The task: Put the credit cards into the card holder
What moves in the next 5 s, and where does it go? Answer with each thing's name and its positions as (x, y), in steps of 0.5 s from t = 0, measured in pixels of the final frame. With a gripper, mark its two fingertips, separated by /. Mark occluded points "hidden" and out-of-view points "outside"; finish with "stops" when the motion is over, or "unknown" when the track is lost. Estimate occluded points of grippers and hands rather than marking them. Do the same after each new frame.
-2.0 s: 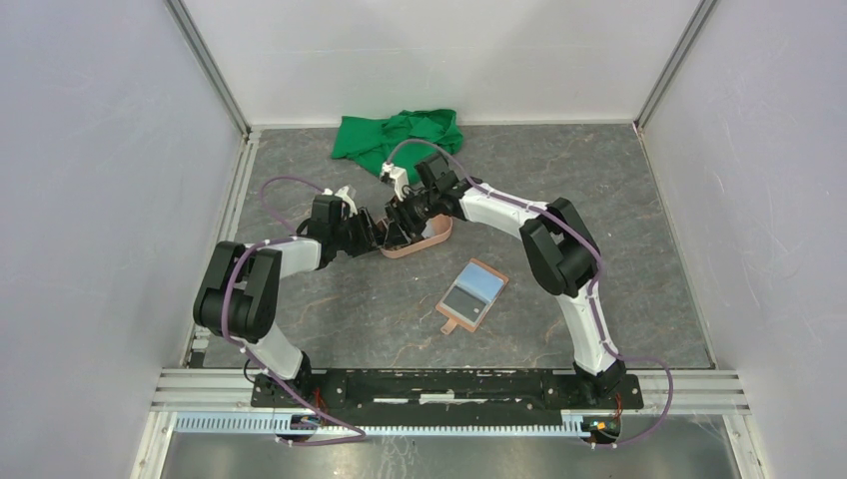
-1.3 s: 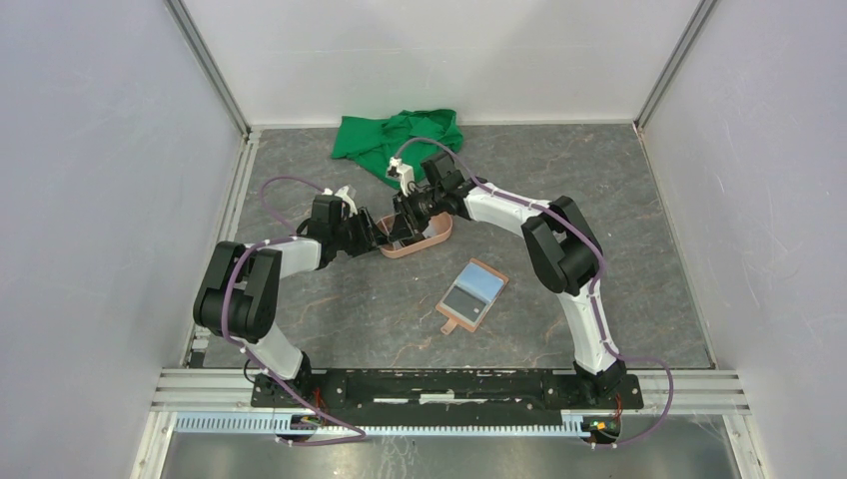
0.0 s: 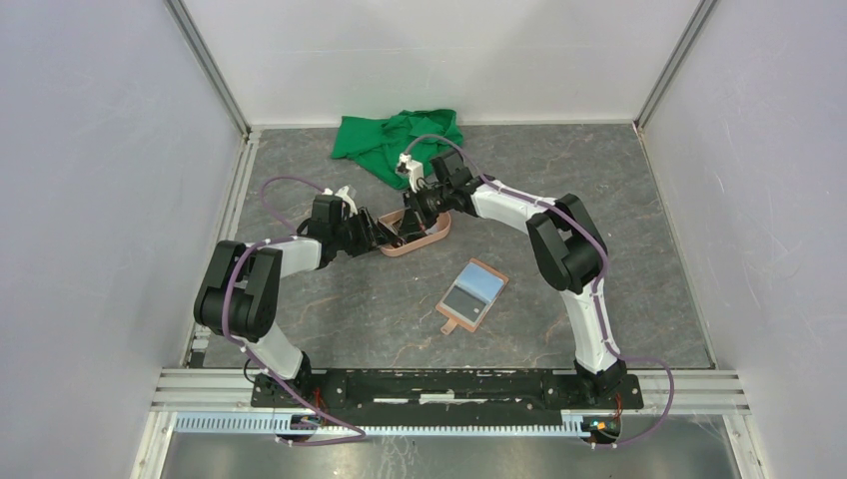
black credit card: (394, 234) (396, 233) (398, 229) (403, 218) (405, 208) (405, 200) (406, 200) (415, 214) (431, 245) (445, 283) (453, 288)
robot's left gripper: (380, 245)/(389, 242) (380, 244)/(390, 240) (381, 235)/(391, 231) (385, 217)/(394, 212) (382, 218)/(397, 205) (384, 210)/(396, 197) (392, 197)/(395, 188) (396, 194)/(396, 194) (433, 236)/(433, 236) (442, 276)/(442, 276) (450, 277)/(450, 277)
robot's right gripper: (399, 233)/(399, 233) (402, 227)/(402, 227) (406, 220)/(406, 220) (416, 207)/(416, 207) (422, 203)/(422, 203) (421, 191)/(421, 191) (422, 189)/(422, 189) (425, 193)/(426, 193) (468, 236)/(468, 208) (477, 286)/(476, 262) (468, 290)/(465, 271)

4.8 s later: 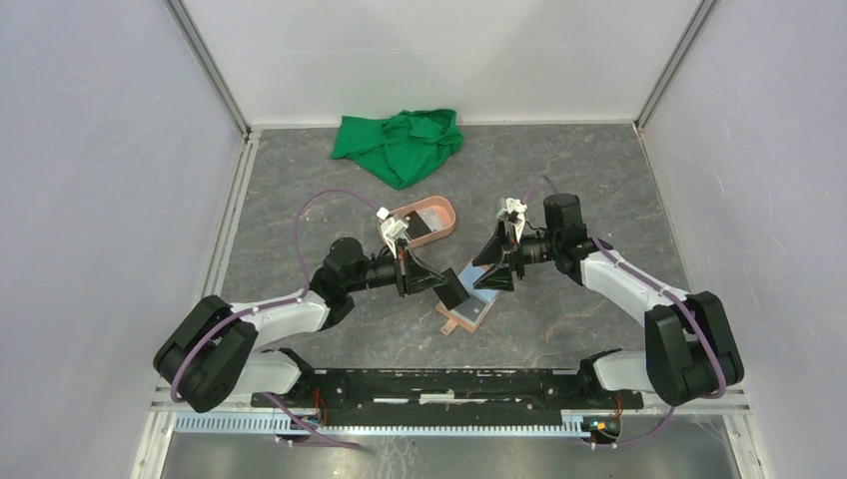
black credit card: (451, 288) (456, 287) (466, 272) (477, 277) (479, 279) (479, 279) (479, 279) (478, 283) (472, 278) (463, 273) (463, 276)
robot's left gripper: (447, 278)/(447, 278) (454, 277)/(454, 277) (437, 262)/(450, 276) (416, 295)/(428, 295) (438, 317)/(451, 310) (439, 325)/(451, 317) (439, 332)/(450, 324) (435, 325)/(435, 325) (410, 319)/(421, 315) (414, 295)/(436, 291) (424, 293)/(439, 291)
robot's right gripper: (473, 285)/(472, 264) (464, 289)/(463, 282) (470, 278)/(470, 278) (485, 279)/(485, 279) (486, 282)/(486, 282) (487, 280)/(487, 280) (487, 280)/(487, 280) (486, 281)/(486, 281) (480, 285)/(480, 285) (470, 273)/(470, 273) (470, 276)/(470, 276)

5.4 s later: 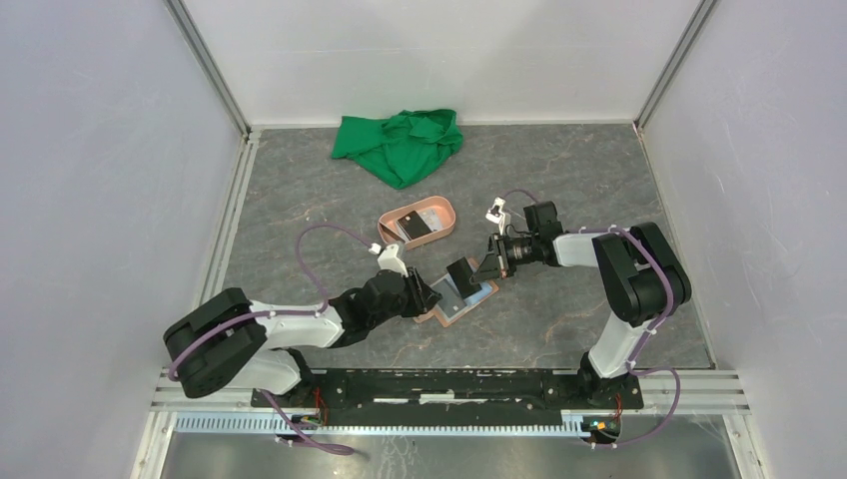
black credit card: (463, 278) (466, 281) (467, 285) (468, 285) (468, 281) (469, 284) (471, 288) stops
robot's right gripper: (471, 280)/(471, 280) (471, 281)/(471, 281) (472, 285)/(472, 285) (476, 285)/(476, 285) (475, 283)/(475, 283) (476, 287)/(476, 287) (475, 290)/(475, 290) (479, 296)/(479, 296) stops

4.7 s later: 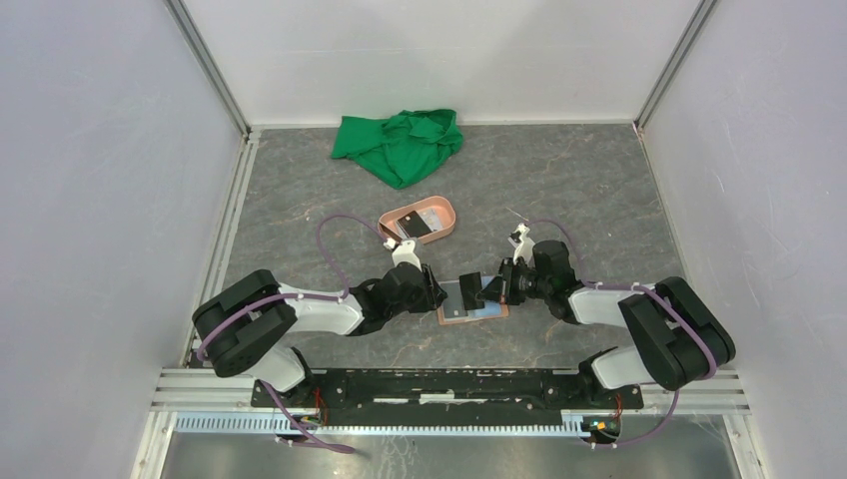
black credit card: (471, 291) (472, 294) (472, 296) (472, 298) (472, 298) (472, 299) (470, 299) (465, 300) (459, 300) (457, 300) (450, 304)
robot's right gripper: (478, 296)/(478, 296) (478, 299)/(478, 299) (479, 301)/(479, 301) (479, 302)/(479, 302) (480, 304)/(480, 304) (480, 304)/(480, 304) (477, 305)/(477, 305) (468, 305)/(468, 305) (462, 304)/(469, 303) (462, 306)/(471, 300) (454, 316)/(463, 298)

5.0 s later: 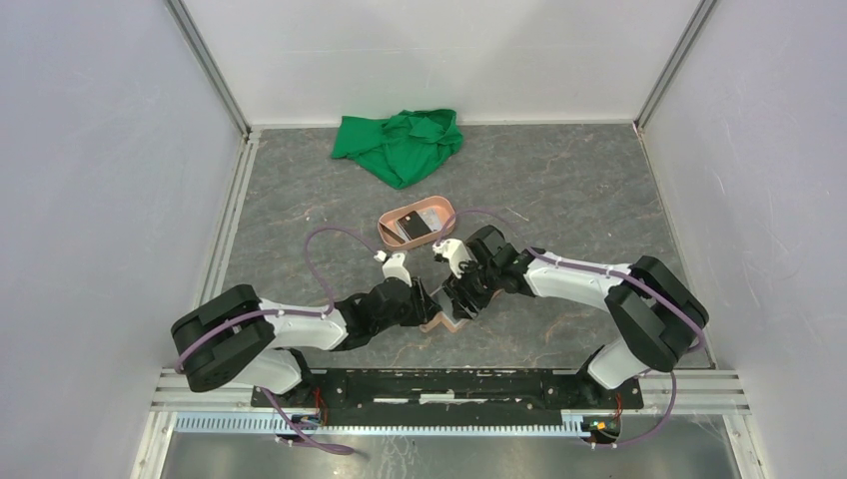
robot's left gripper: (429, 307)/(438, 306) (423, 308)/(432, 307) (423, 310)/(431, 308) (430, 311)/(439, 308) (430, 309)/(439, 307) (429, 308)/(438, 306) (430, 308)/(440, 305) (423, 300)/(433, 298) (423, 291)/(436, 289) (428, 303)/(440, 300) (419, 280)/(433, 279)
robot's right gripper: (454, 315)/(464, 299) (456, 309)/(458, 282) (459, 285)/(459, 285) (458, 291)/(458, 291) (455, 298)/(455, 298) (465, 292)/(465, 292) (462, 299)/(462, 299) (462, 300)/(462, 300) (463, 298)/(463, 298) (460, 309)/(460, 309) (463, 283)/(463, 281)

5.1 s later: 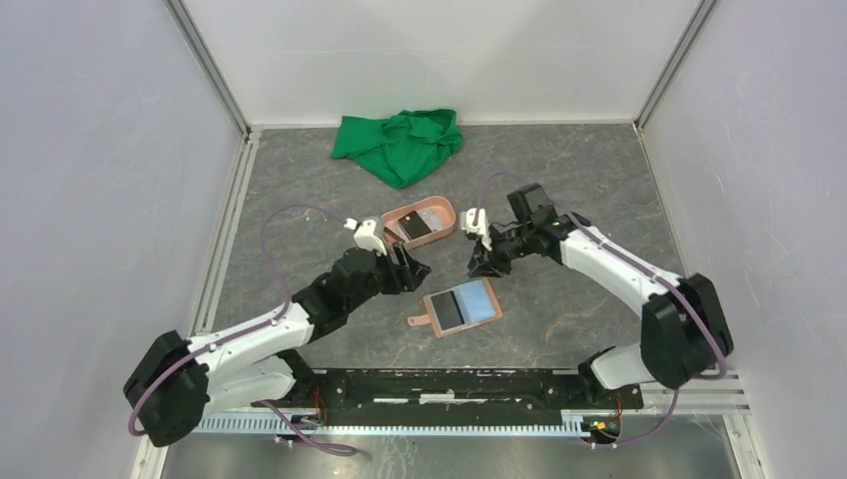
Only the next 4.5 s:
robot's left gripper: (405, 267)/(427, 266) (390, 202)/(416, 201) (387, 228)/(401, 223) (384, 234)/(396, 228) (386, 230)/(397, 225) (394, 230)/(397, 229) (396, 223)/(403, 222) (393, 226)/(409, 225) (397, 219)/(413, 218) (391, 221)/(404, 220)
robot's right gripper: (469, 273)/(469, 267) (475, 243)/(477, 224) (478, 261)/(480, 244) (479, 263)/(480, 247) (479, 266)/(481, 251) stops

